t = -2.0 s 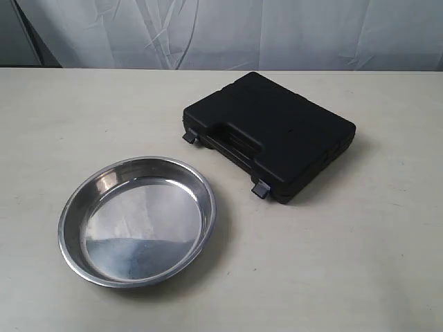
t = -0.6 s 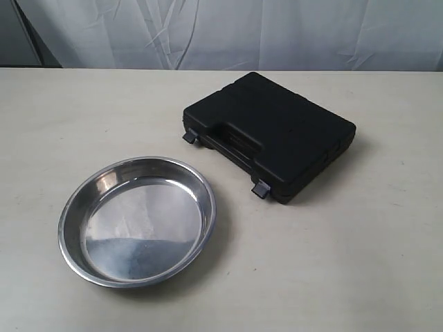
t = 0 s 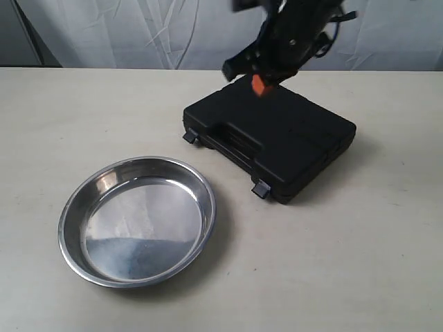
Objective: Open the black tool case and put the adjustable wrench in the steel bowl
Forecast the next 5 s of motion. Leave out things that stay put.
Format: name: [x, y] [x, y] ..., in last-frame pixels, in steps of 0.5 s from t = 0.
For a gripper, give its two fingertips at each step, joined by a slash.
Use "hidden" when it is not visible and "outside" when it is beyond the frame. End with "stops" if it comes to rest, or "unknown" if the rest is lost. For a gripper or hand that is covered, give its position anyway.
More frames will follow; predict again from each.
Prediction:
black tool case: [270, 136] [270, 136] [270, 136] [269, 137] [268, 140] [295, 129] [325, 129] [319, 156] stops
adjustable wrench: hidden hidden hidden hidden [265, 144] [275, 147] [274, 152] [255, 158] stops
round steel bowl: [137, 221] [137, 221] [137, 221] [137, 221] [137, 221] [137, 221] [135, 221] [125, 222] stops
robot's right gripper: [259, 88]/[259, 88] [230, 132]/[252, 123] [223, 158]/[243, 147] [230, 157]/[238, 153] [231, 101]/[240, 96] [313, 29]/[322, 25] [420, 46]/[421, 46] [362, 77]/[362, 77] [220, 121]/[220, 121] [251, 163]/[251, 163] [296, 84]/[296, 84]

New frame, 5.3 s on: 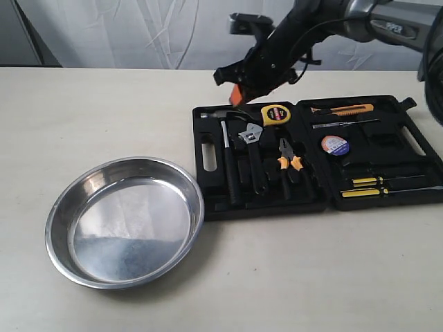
adjustable wrench: [255, 158] [255, 158] [255, 158] [256, 159] [258, 162] [260, 146] [192, 180] [138, 214] [134, 223] stops
robot's right gripper: [233, 102]/[233, 102] [245, 136]/[245, 136] [241, 146]/[273, 143] [240, 161]/[267, 160] [246, 161]/[259, 160] [244, 124]/[257, 123] [161, 163]/[174, 158] [124, 212]/[137, 204] [121, 193]/[125, 191] [172, 150]/[172, 150] [257, 231]/[257, 231]

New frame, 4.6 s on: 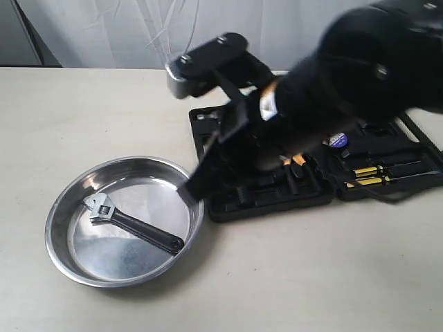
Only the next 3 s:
robot's right gripper: [200, 169]/[200, 169] [260, 228]/[260, 228] [269, 178]/[269, 178] outside outside stops

